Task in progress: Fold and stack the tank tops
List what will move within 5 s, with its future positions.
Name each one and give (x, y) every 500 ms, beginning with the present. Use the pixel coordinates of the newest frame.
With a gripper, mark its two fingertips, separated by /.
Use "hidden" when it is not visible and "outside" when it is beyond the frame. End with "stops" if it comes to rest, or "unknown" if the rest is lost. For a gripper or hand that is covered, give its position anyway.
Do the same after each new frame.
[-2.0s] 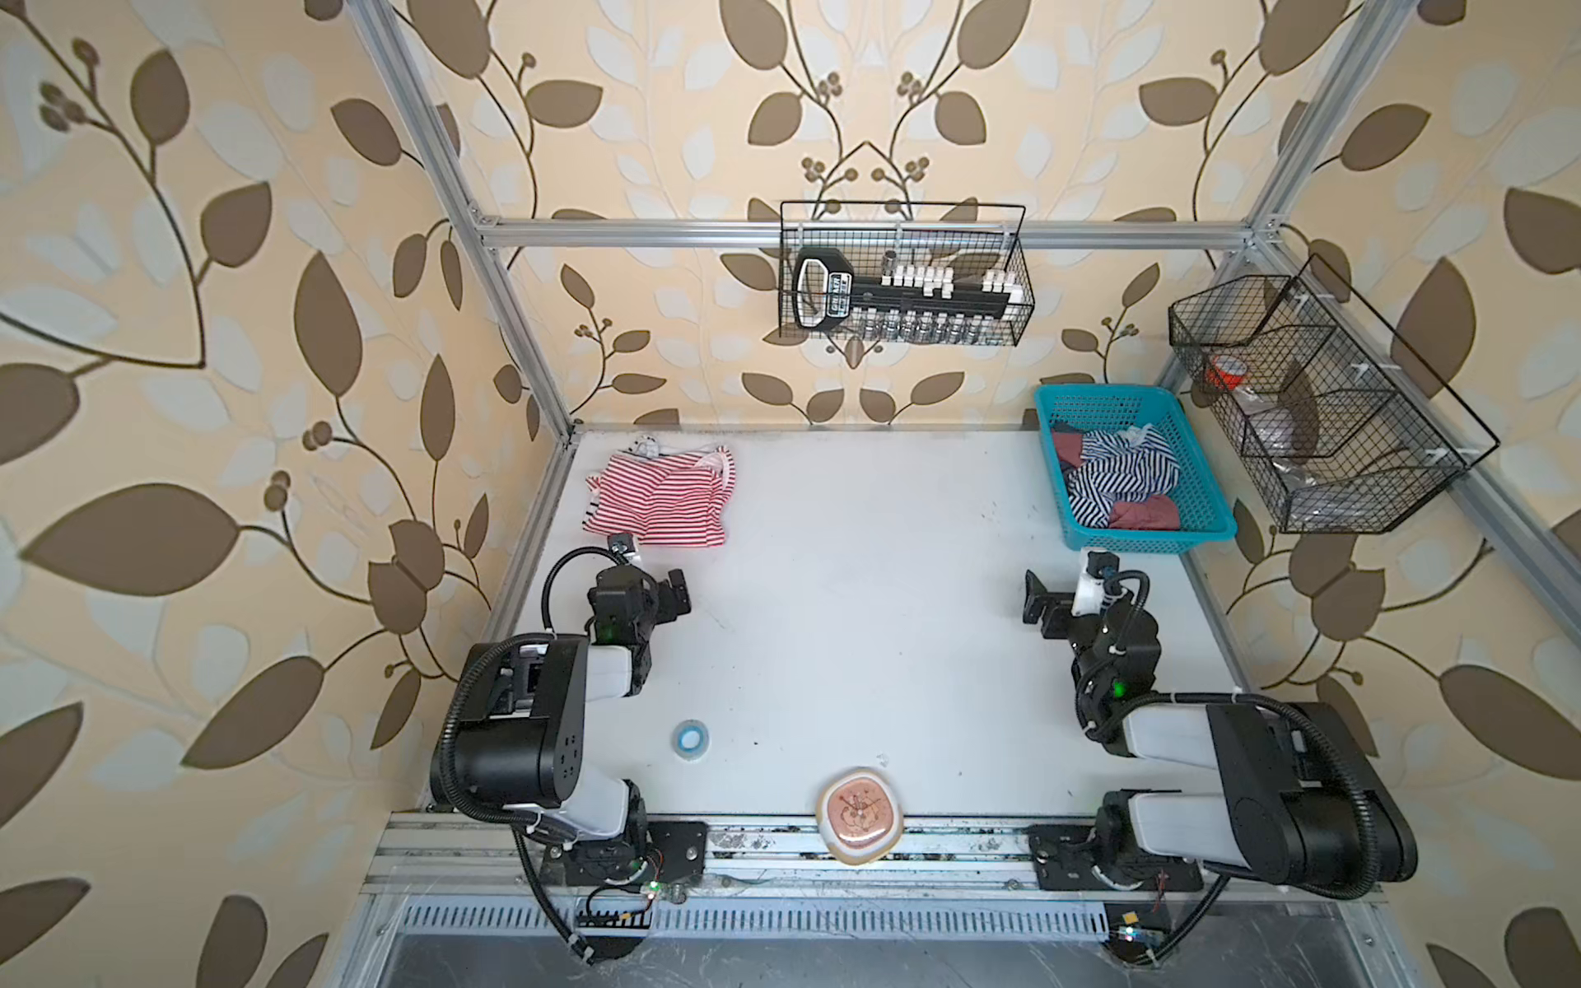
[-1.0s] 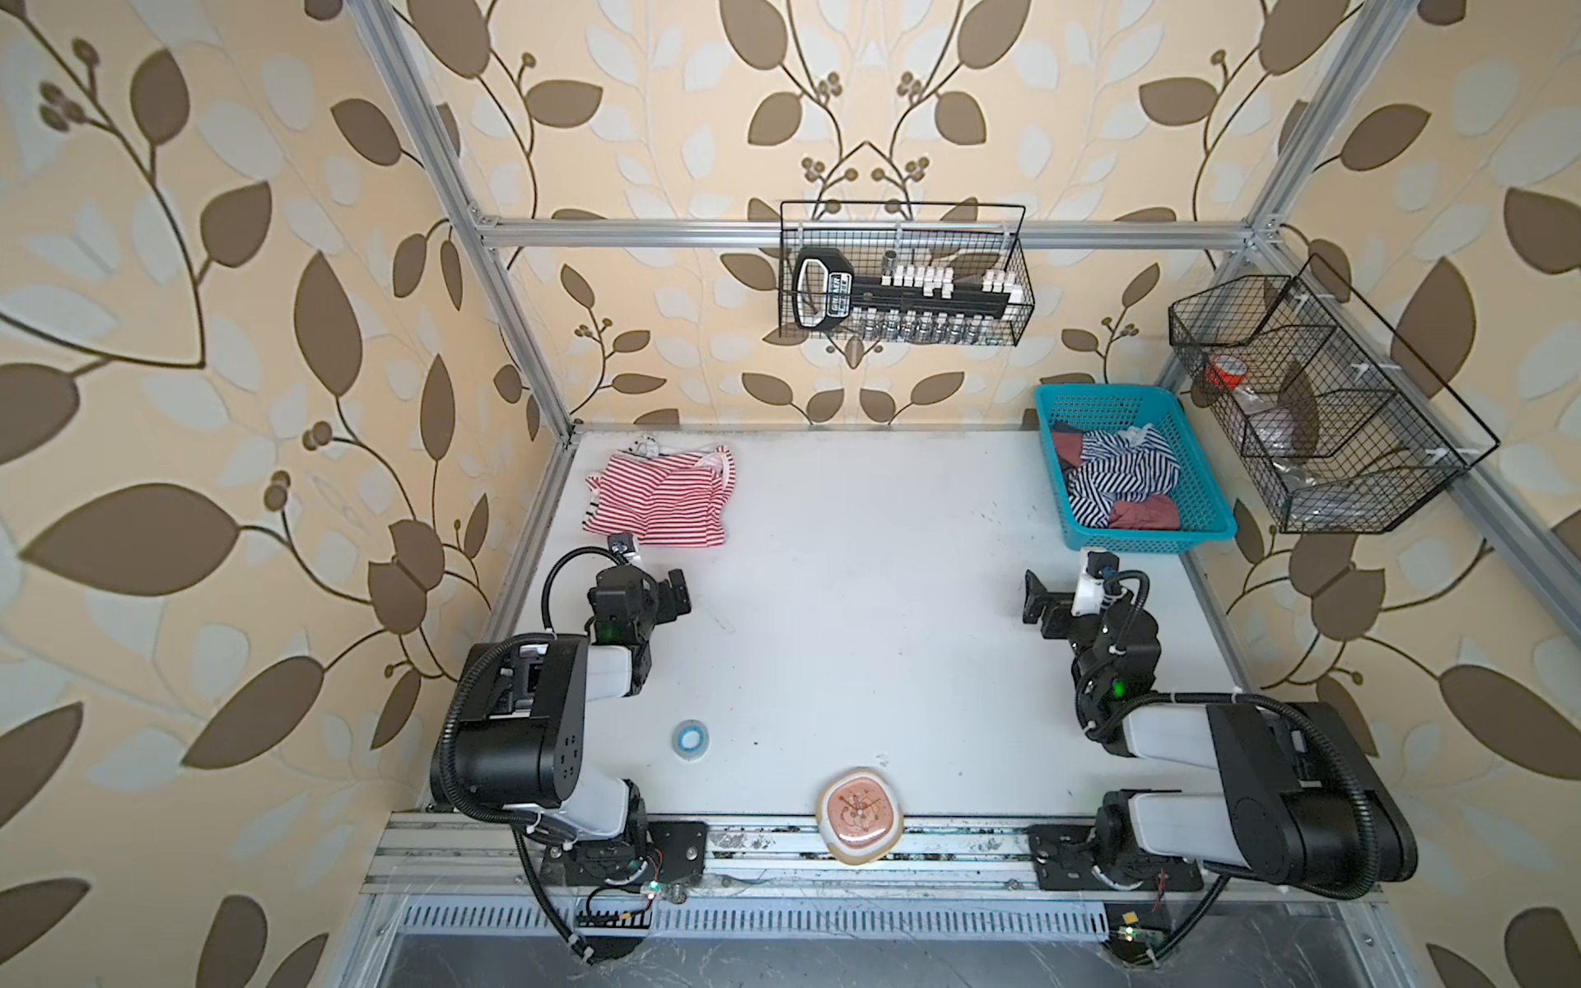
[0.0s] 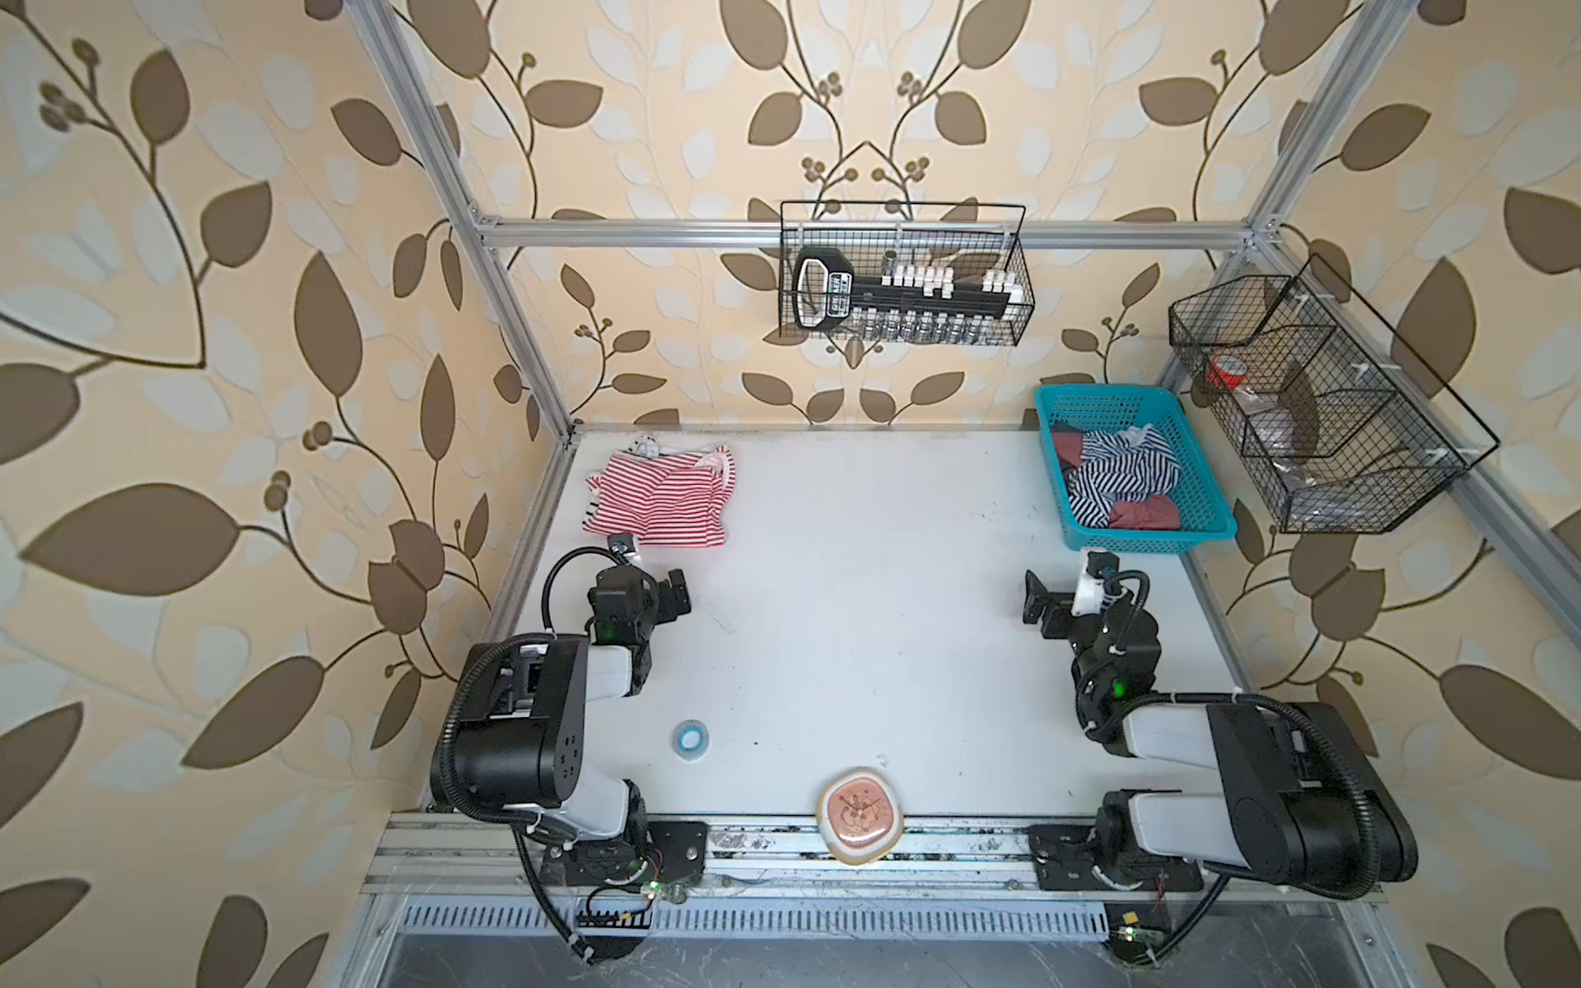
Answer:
navy and white striped tank top: (1122, 474) (1122, 474) (1122, 474) (1122, 474) (1122, 474) (1122, 474) (1120, 476) (1119, 477) (1115, 470) (1105, 456) (1027, 478)
left gripper: (682, 571)/(662, 576) (682, 571)/(662, 576) (684, 571)/(664, 576) (684, 529)/(662, 534) (723, 526)/(701, 526) (737, 530)/(715, 526) stops
right gripper: (1028, 573)/(1050, 583) (1028, 573)/(1050, 583) (1028, 573)/(1050, 583) (1032, 556)/(1054, 563) (1069, 453)/(1089, 449) (1077, 476)/(1099, 469) (1089, 498)/(1105, 490) (1094, 501)/(1102, 496) (1101, 469)/(1106, 462) (1121, 419)/(1126, 410) (1075, 359)/(1078, 351)

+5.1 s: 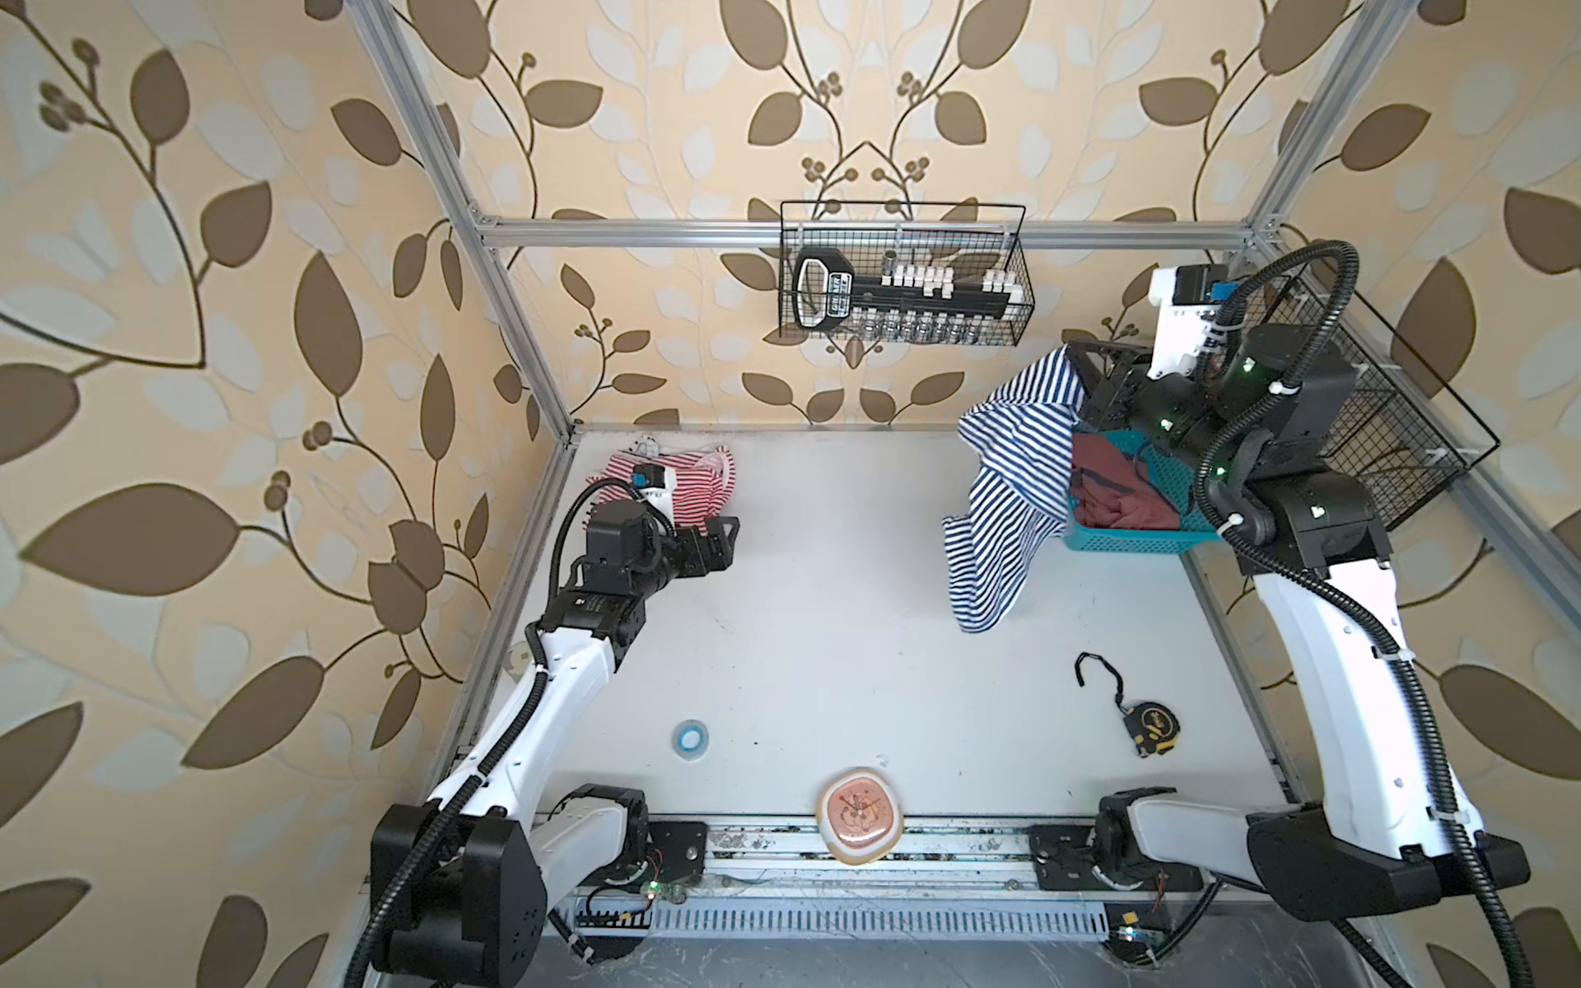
navy and white striped tank top: (1015, 482) (936, 526) (893, 582) (868, 617) (876, 608) (874, 610) (888, 593) (905, 580) (917, 588) stops
left gripper: (739, 519)/(711, 516) (736, 514)/(707, 514) (741, 524)/(711, 521) (767, 547)/(740, 549) (838, 597)/(817, 618) (835, 622)/(810, 635) (805, 603)/(797, 610) (787, 563)/(780, 573) (776, 536)/(766, 548) (862, 605)/(847, 637) (978, 647)/(956, 672)
right gripper: (1067, 351)/(1070, 343) (963, 440)/(966, 432) (891, 524)/(896, 517) (861, 596)/(870, 585) (918, 642)/(930, 620) (909, 652)/(919, 637) (951, 582)/(954, 575) (973, 512)/(976, 504) (963, 499)/(966, 492) (946, 519)/(949, 511) (963, 516)/(966, 509)

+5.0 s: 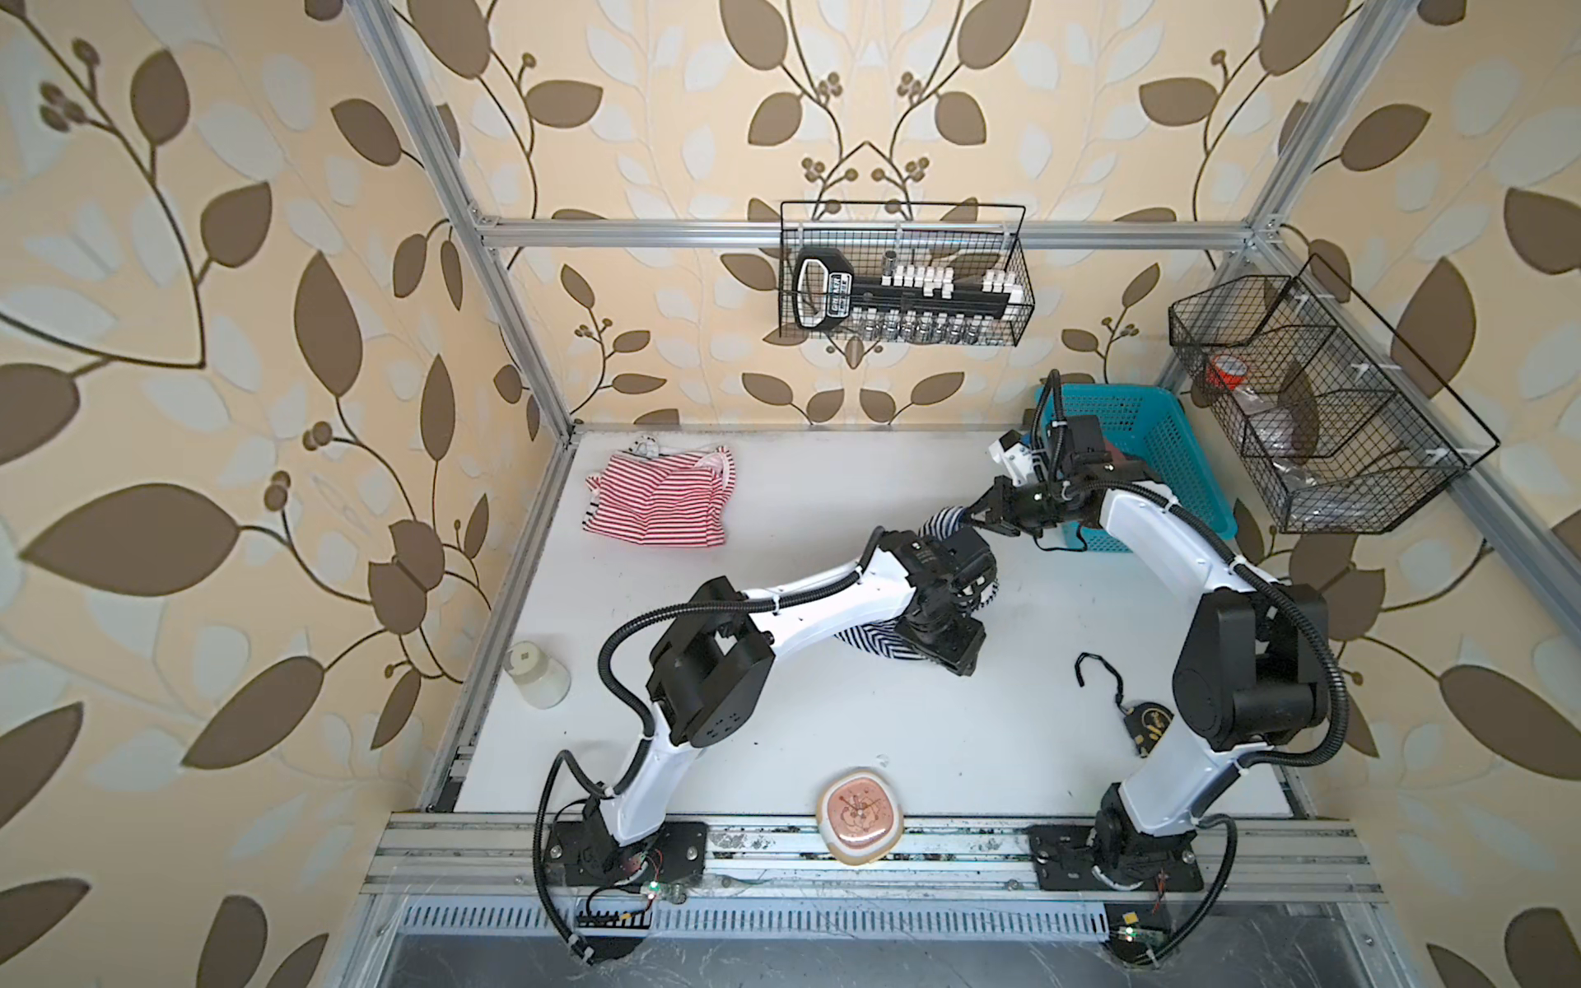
navy and white striped tank top: (912, 593) (917, 590) (919, 589) (920, 588) (907, 566) (894, 507) (885, 484) (878, 404) (865, 514) (874, 585) (881, 579)
left gripper: (978, 647)/(956, 672) (956, 655)/(939, 672) (909, 656)/(897, 665) (862, 650)/(853, 652) (812, 575)/(803, 577) (766, 460)/(761, 468) (739, 410)/(734, 417) (741, 313)/(736, 321) (777, 515)/(772, 523) (754, 589)/(749, 596) (742, 567)/(737, 575)
right gripper: (963, 516)/(966, 509) (976, 511)/(978, 504) (982, 511)/(985, 504) (988, 514)/(991, 506) (1000, 507)/(1004, 499) (1035, 452)/(1040, 445) (1029, 428)/(1032, 421) (1018, 343)/(1022, 336) (974, 520)/(977, 512) (977, 580)/(982, 572) (990, 567)/(992, 559)

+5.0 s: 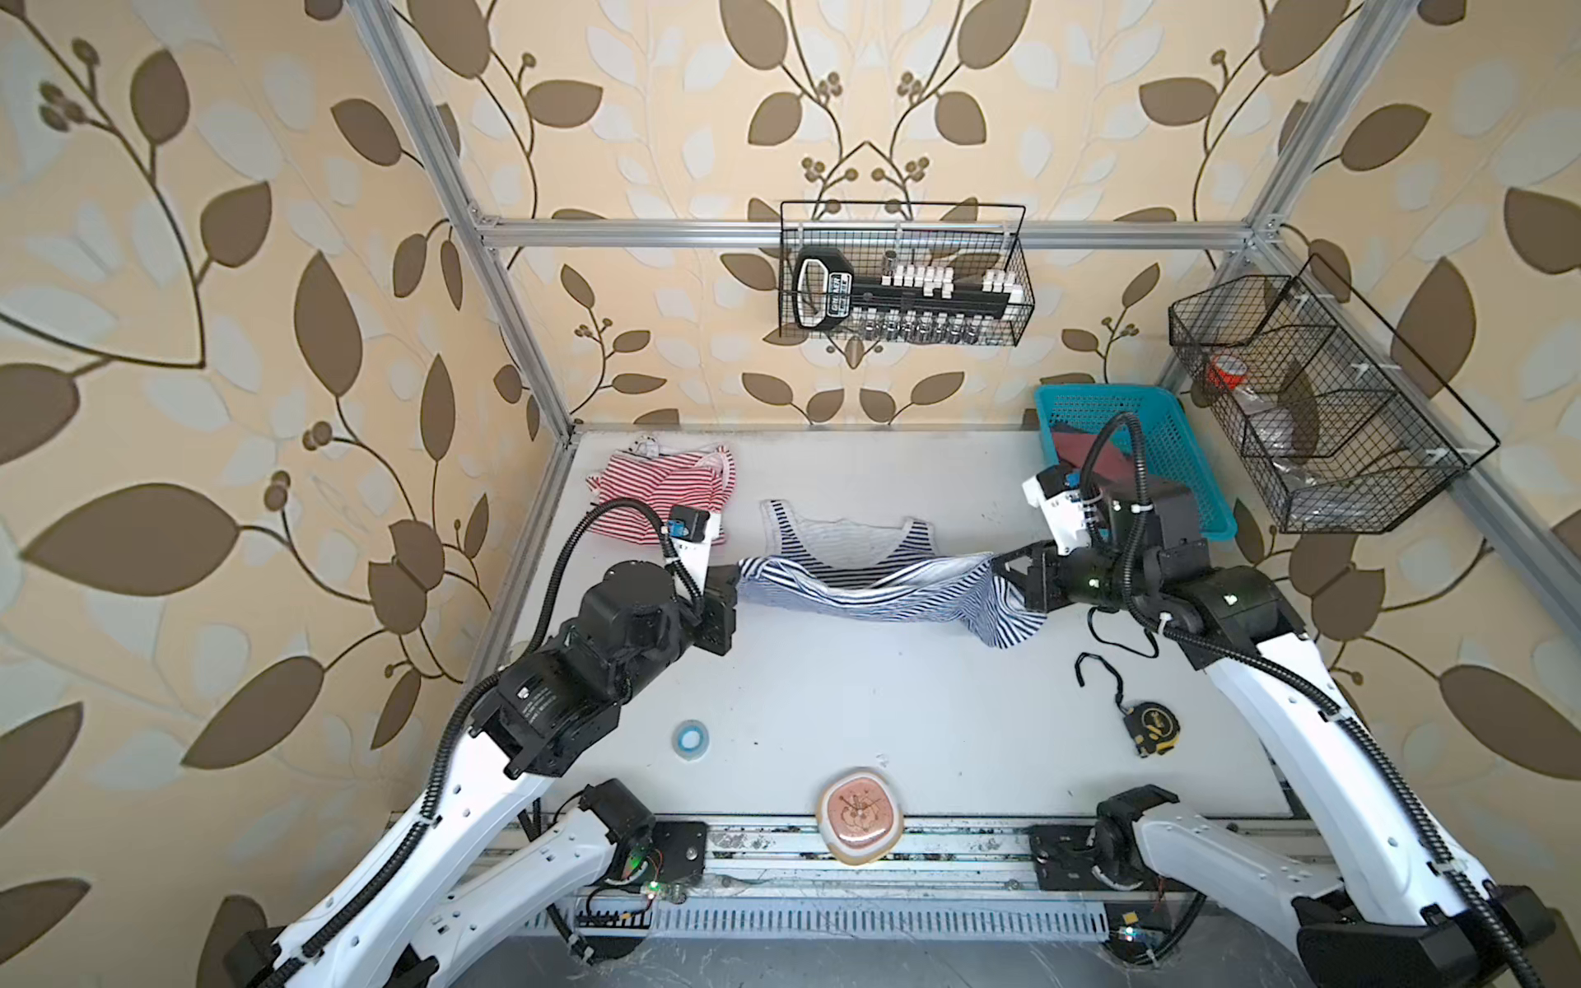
navy and white striped tank top: (882, 578) (851, 557) (839, 569) (850, 568) (907, 571) (862, 613) (861, 594) (861, 581) (862, 573) stops
left gripper: (741, 566)/(736, 573) (707, 458)/(703, 465) (681, 431)/(680, 440) (697, 427)/(697, 437) (704, 432)/(704, 442) (751, 417)/(748, 427) (790, 427)/(784, 433) (821, 428)/(813, 433) (830, 423)/(818, 431) (819, 446)/(801, 460) (807, 501)/(789, 516)
right gripper: (991, 566)/(993, 558) (983, 515)/(988, 508) (1022, 497)/(1027, 490) (1055, 482)/(1060, 472) (1107, 509)/(1114, 499) (1015, 474)/(1020, 464) (972, 487)/(977, 478) (943, 484)/(948, 477) (937, 460)/(948, 448) (938, 474)/(955, 455) (937, 545)/(947, 530)

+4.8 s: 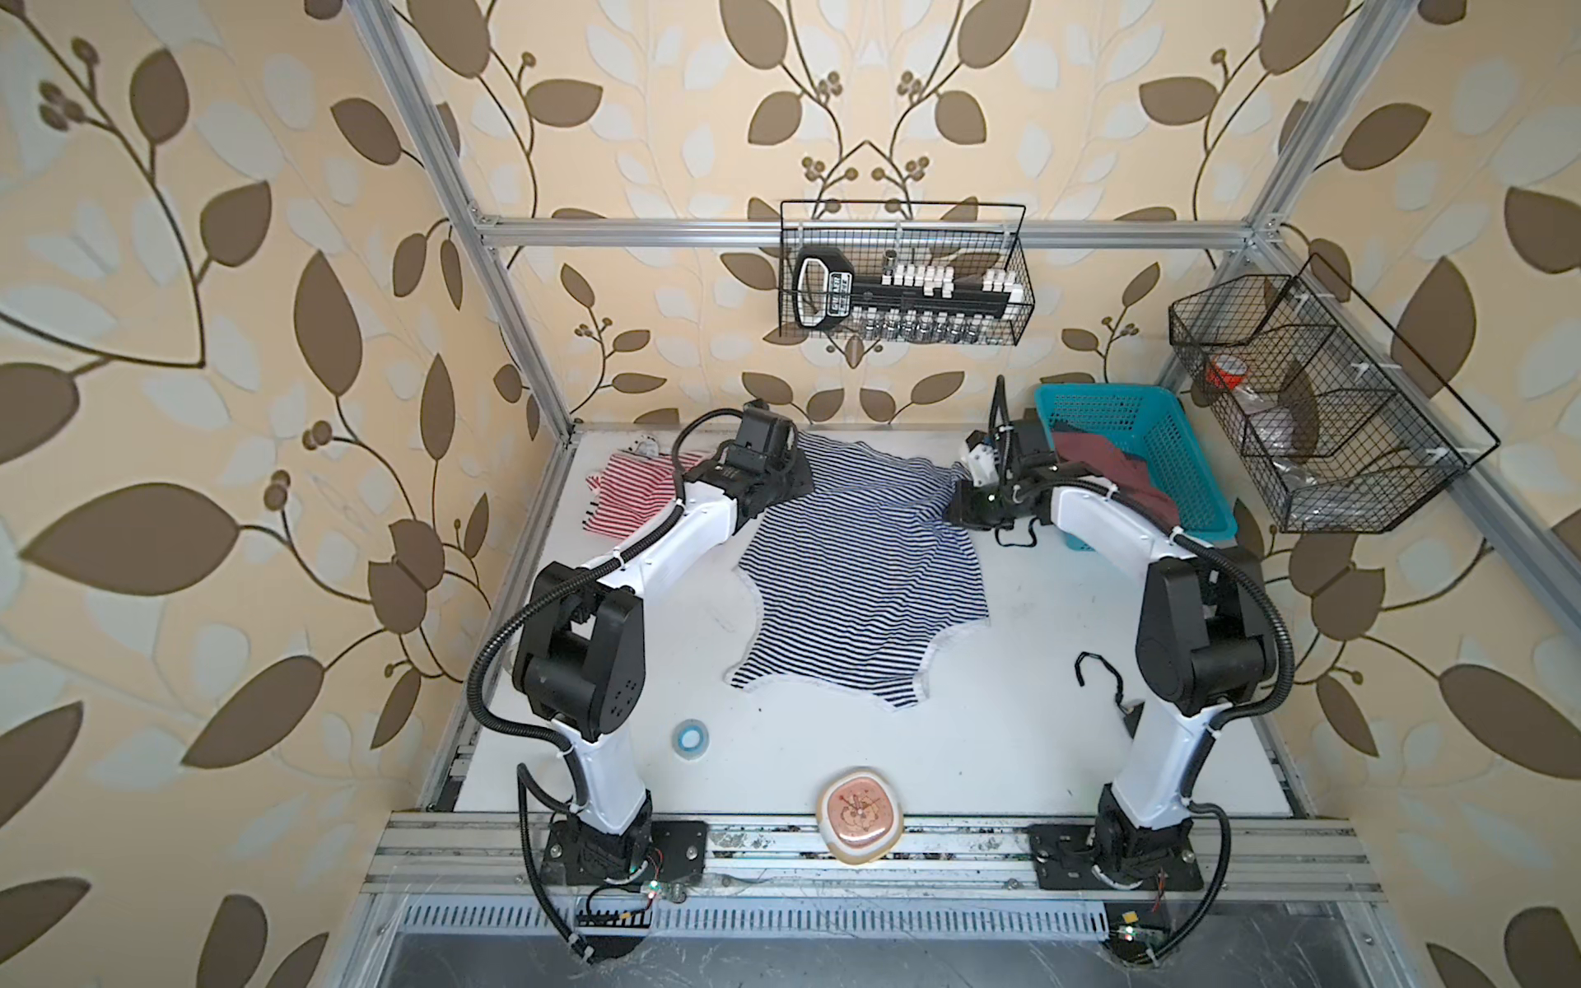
navy and white striped tank top: (862, 566) (862, 570) (864, 584) (875, 611) stops
left gripper: (810, 477)/(790, 494) (801, 538)/(786, 548) (794, 563)/(781, 567) (793, 545)/(779, 550) (776, 582)/(752, 589) (763, 613)/(739, 620) (766, 588)/(754, 593) (766, 549)/(754, 554) (767, 527)/(747, 534) (766, 492)/(739, 506) (758, 659)/(719, 664)
right gripper: (944, 514)/(956, 496) (927, 591)/(934, 580) (902, 667)/(907, 659) (890, 655)/(904, 639) (926, 554)/(940, 539) (919, 531)/(934, 521) (939, 548)/(946, 541) (946, 577)/(953, 569) (950, 579)/(960, 568) (961, 563)/(973, 543) (983, 701)/(986, 674)

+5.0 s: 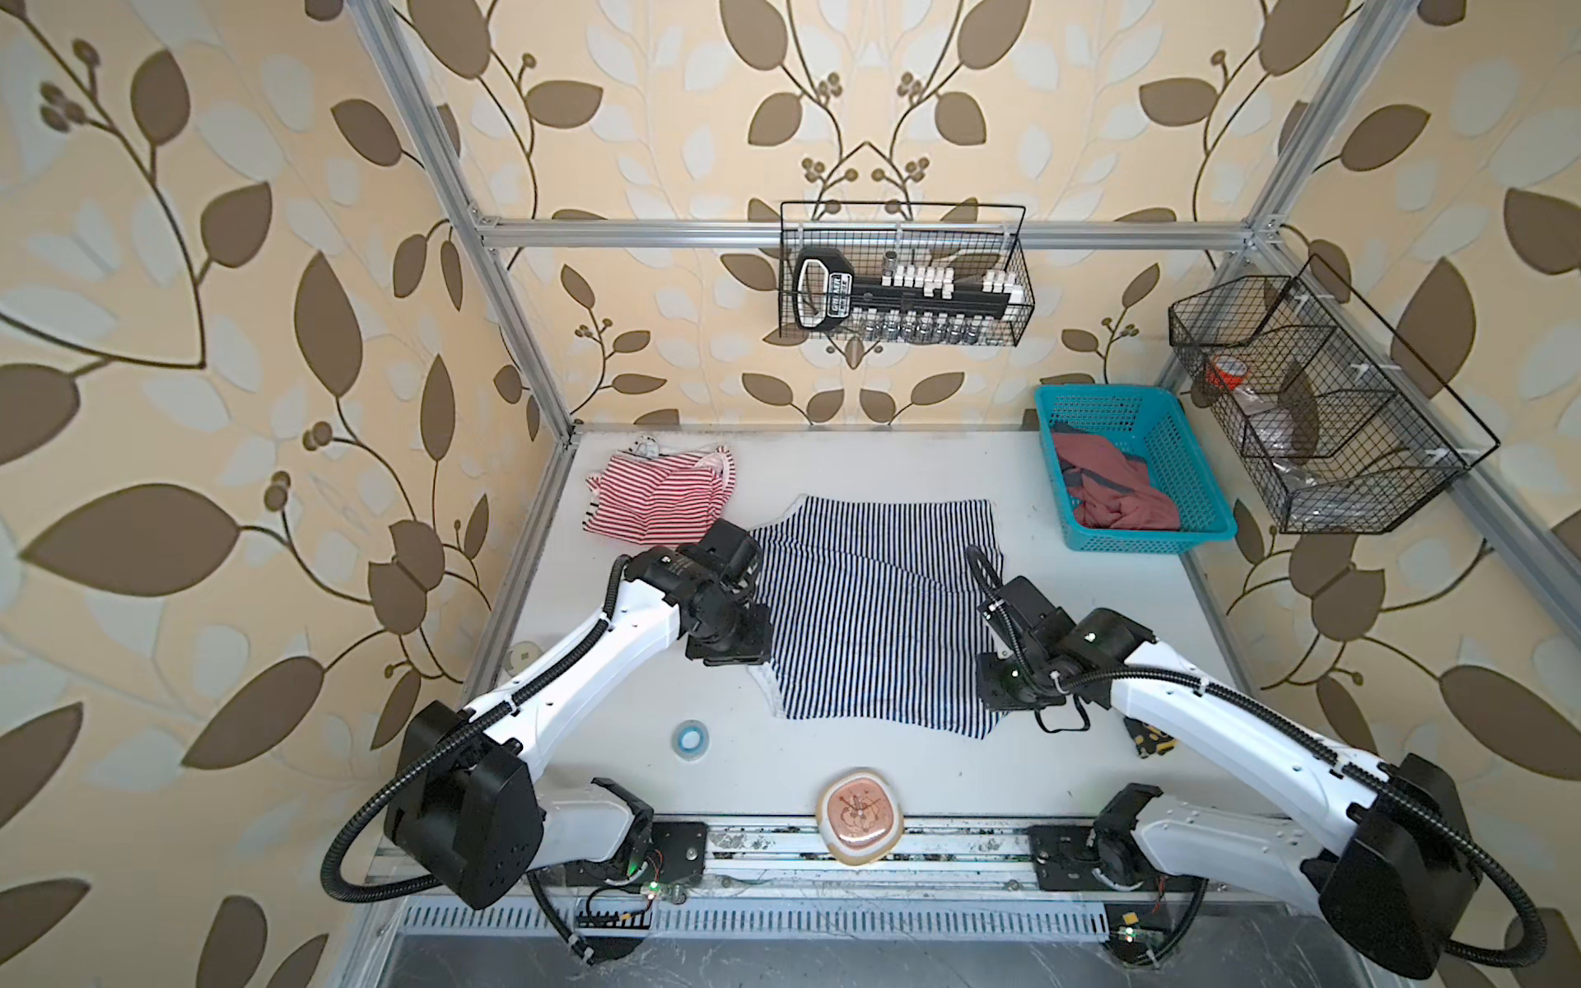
left gripper: (758, 659)/(719, 664) (769, 694)/(729, 699) (763, 711)/(739, 714) (761, 714)/(743, 716) (761, 714)/(744, 716) (763, 716)/(746, 718) (765, 716)/(748, 719) (766, 716)/(748, 719) (766, 715)/(748, 717) stops
right gripper: (983, 701)/(986, 674) (987, 736)/(990, 711) (980, 736)/(983, 721) (955, 704)/(957, 692) (943, 683)/(945, 664) (991, 723)/(991, 703) (985, 726)/(987, 710) (973, 710)/(976, 700) (979, 700)/(980, 687) (1005, 717)/(1000, 699) (1018, 735)/(1009, 713)

